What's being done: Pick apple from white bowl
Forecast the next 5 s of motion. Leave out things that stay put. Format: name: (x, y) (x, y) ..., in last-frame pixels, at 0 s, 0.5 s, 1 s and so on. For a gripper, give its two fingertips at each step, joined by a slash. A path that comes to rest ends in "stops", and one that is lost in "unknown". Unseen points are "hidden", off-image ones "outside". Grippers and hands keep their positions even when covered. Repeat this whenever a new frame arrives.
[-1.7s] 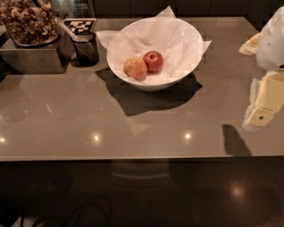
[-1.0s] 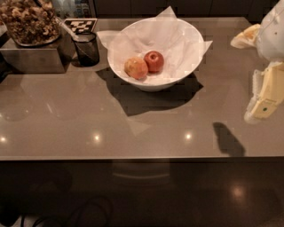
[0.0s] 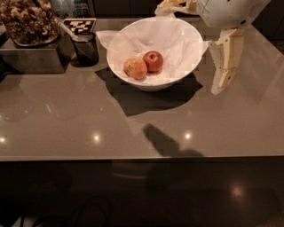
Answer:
robot gripper: (156, 13)/(214, 93) (151, 14)/(205, 87) (141, 7)/(190, 74) (133, 3)/(172, 58) (133, 11)/(154, 45) (131, 19)/(147, 43) (128, 23)/(146, 51) (131, 28)/(146, 56) (134, 31)/(148, 58) (136, 33)/(150, 59) (133, 33)/(146, 59)

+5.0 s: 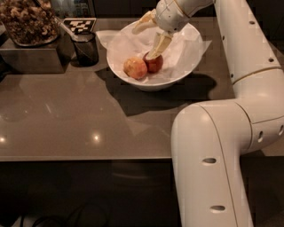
yellow-red apple: (135, 68) (135, 68) (135, 68) (135, 68) (135, 68) (135, 68) (135, 68) (135, 68) (135, 67) (135, 66) (141, 63)
dark red apple: (153, 62) (153, 62) (153, 62) (153, 62) (153, 62) (153, 62) (153, 62) (153, 62) (154, 62) (155, 63) (159, 62)
robot gripper: (133, 33)/(146, 59) (128, 33)/(141, 60) (127, 37)/(140, 64) (127, 43)/(141, 70) (126, 49)/(142, 76) (124, 50)/(140, 77) (123, 53)/(139, 78) (122, 55)/(139, 80) (123, 56)/(138, 79) (124, 58)/(137, 78) (130, 55)/(142, 76)

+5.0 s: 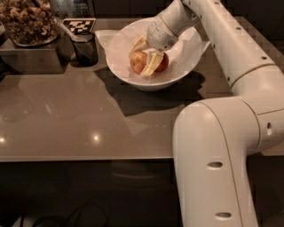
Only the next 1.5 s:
yellow-red apple: (141, 63) (144, 53) (146, 47) (147, 45)
robot gripper: (130, 55)/(142, 76) (133, 45)/(145, 67) (133, 38)/(147, 63) (133, 35)/(147, 63)

